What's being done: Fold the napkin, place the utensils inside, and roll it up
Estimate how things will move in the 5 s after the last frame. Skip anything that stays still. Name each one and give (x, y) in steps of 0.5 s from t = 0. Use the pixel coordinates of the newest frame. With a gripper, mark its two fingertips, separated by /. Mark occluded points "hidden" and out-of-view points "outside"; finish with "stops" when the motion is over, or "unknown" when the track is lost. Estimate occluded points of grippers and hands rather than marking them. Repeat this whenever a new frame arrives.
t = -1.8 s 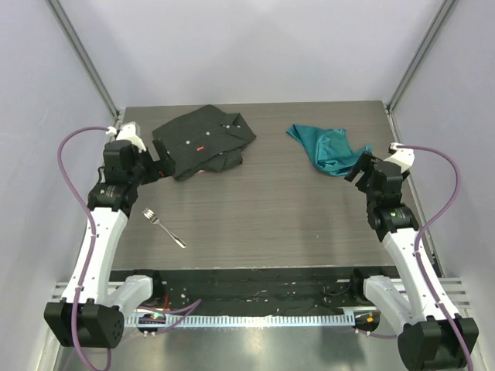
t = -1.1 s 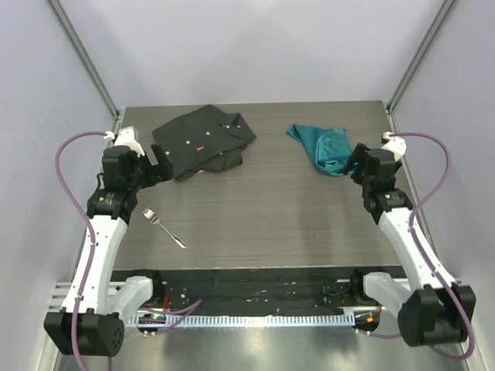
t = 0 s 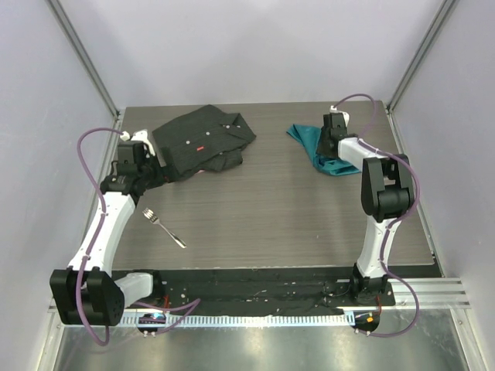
teal cloth napkin: (327, 149) (307, 161) (282, 177) (282, 177) (282, 177) (282, 177) (286, 171) (296, 146) (298, 160) (295, 189) (295, 189)
robot's left gripper: (152, 180)/(178, 173) (156, 180)/(180, 173) (190, 177)/(215, 174) (252, 168)/(276, 173) (254, 156)/(275, 164) (255, 160)/(267, 163) (265, 161)/(265, 161) (273, 114)/(273, 114) (239, 205)/(260, 206) (255, 163)/(275, 166) (255, 175)/(269, 178)
robot's right gripper: (321, 152)/(328, 154) (302, 156)/(302, 156) (277, 168)/(293, 167) (318, 176)/(332, 180) (312, 175)/(325, 178) (309, 172)/(320, 175) (315, 170)/(315, 170) (349, 110)/(349, 110) (354, 183)/(354, 183) (354, 176)/(354, 176) (353, 176)/(353, 176)

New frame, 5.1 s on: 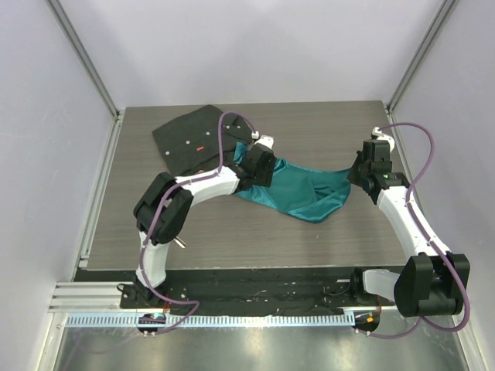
teal cloth napkin: (295, 189) (295, 189) (295, 189) (295, 189) (297, 178) (317, 149) (324, 137) (321, 138) (331, 95) (328, 157) (329, 184)
robot's left gripper: (256, 175)/(269, 179) (258, 179)/(268, 182) (261, 181)/(267, 182) (264, 182)/(264, 182) (264, 161)/(264, 161) (238, 91)/(238, 91) (223, 56)/(223, 56) (256, 72)/(256, 72) (258, 56)/(258, 56) (255, 181)/(269, 185) (221, 169)/(247, 172)
robot's right gripper: (353, 176)/(353, 176) (352, 176)/(352, 176) (352, 176)/(352, 176) (351, 177)/(351, 177) (362, 149)/(362, 149) (410, 89)/(410, 89) (447, 70)/(447, 70) (397, 74)/(397, 74) (429, 72)/(429, 72) (384, 182)/(398, 190) (382, 162)/(403, 175)

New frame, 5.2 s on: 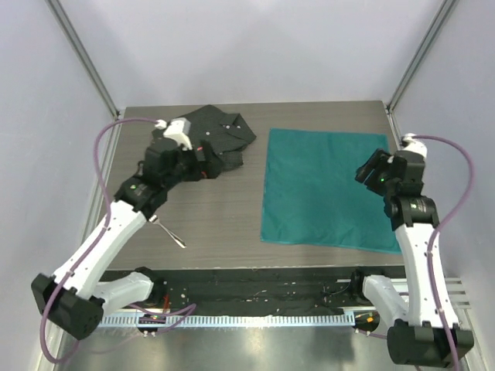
teal cloth napkin: (330, 190) (330, 190) (330, 190) (330, 190) (330, 190) (330, 191) (327, 192) (319, 198) (323, 197) (325, 194) (329, 191)
robot's left gripper: (198, 164)/(224, 162) (156, 169)/(183, 163) (147, 177)/(175, 171) (151, 177)/(179, 171) (152, 178)/(180, 172) (153, 178)/(180, 172) (153, 178)/(180, 172) (154, 169)/(181, 162) (154, 164)/(181, 156) stops
robot's right gripper: (358, 170)/(374, 179) (278, 215)/(293, 213) (254, 229)/(262, 225) (256, 237)/(264, 233) (259, 239)/(266, 236) (259, 241)/(264, 238) (257, 240)/(258, 240) (237, 237)/(238, 237) (259, 213)/(260, 213) (284, 193)/(285, 192) (313, 174)/(313, 174)

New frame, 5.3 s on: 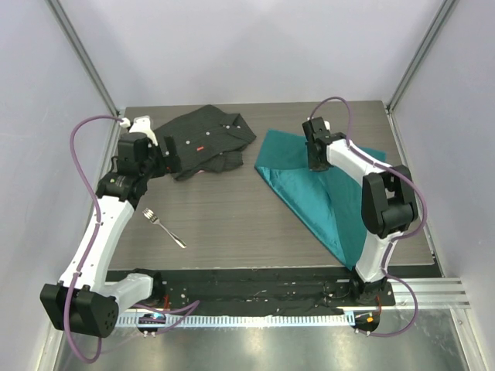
teal cloth napkin: (331, 189) (334, 187) (338, 185) (342, 183) (343, 182) (345, 182) stops
robot's left gripper: (150, 164)/(178, 159) (152, 164)/(179, 160) (152, 164)/(180, 159) (153, 164)/(180, 159) (153, 164)/(180, 160) (153, 165)/(180, 160) (152, 165)/(180, 160) (152, 165)/(179, 160) (140, 171)/(168, 164) (128, 214)/(148, 200) (136, 218)/(152, 205)
robot's right gripper: (319, 170)/(319, 170) (333, 167)/(334, 167) (356, 159)/(357, 159) (369, 155)/(369, 155) (375, 156)/(376, 156) (380, 153)/(381, 153) (381, 155)/(381, 155) (378, 152)/(390, 155) (365, 144)/(380, 149) (337, 138)/(351, 142) (333, 134)/(348, 138)

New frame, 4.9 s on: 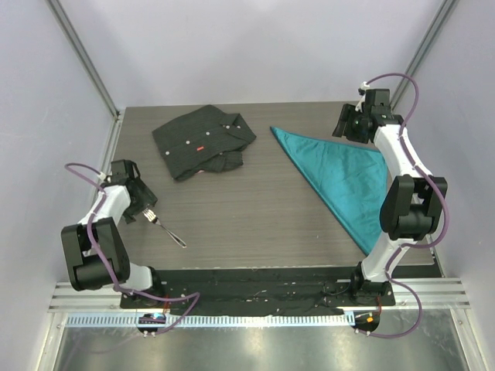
silver fork: (163, 227) (163, 227) (164, 228) (171, 227) (186, 216) (196, 203) (197, 202) (200, 199) (249, 172) (294, 164) (314, 175)
robot's left gripper: (135, 218)/(151, 205) (142, 215)/(153, 206) (147, 213)/(151, 210) (157, 211)/(161, 208) (171, 197)/(175, 194) (182, 186)/(185, 182) (183, 184)/(187, 180) (183, 183)/(189, 177) (164, 181)/(180, 165) (167, 179)/(184, 165) (174, 181)/(192, 169)
robot's right gripper: (334, 135)/(348, 138) (330, 135)/(345, 138) (325, 135)/(340, 138) (308, 138)/(322, 140) (241, 170)/(255, 164) (198, 206)/(210, 195) (200, 212)/(209, 202) (208, 205)/(209, 204) (250, 177)/(250, 177) (305, 173)/(306, 173) (314, 182)/(315, 182)

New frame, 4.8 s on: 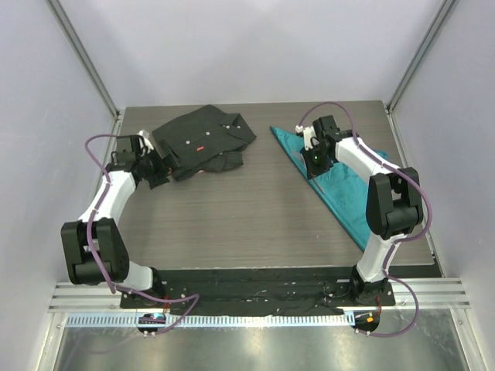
silver fork: (309, 172) (318, 177) (320, 180) (323, 182) (325, 183) (326, 182) (326, 181) (327, 180) (327, 180) (327, 180) (322, 178)
robot's left gripper: (169, 179)/(187, 166) (175, 182)/(193, 170) (175, 183)/(193, 170) stops
robot's right gripper: (310, 178)/(310, 178) (318, 183)/(319, 183) (320, 186)/(321, 186) (323, 188)/(326, 187) (324, 187)/(331, 185) (326, 185)/(328, 184) (327, 183)/(328, 183) (327, 182)/(330, 182) (322, 171)/(330, 171) (318, 164)/(326, 164) (320, 164)/(322, 164)

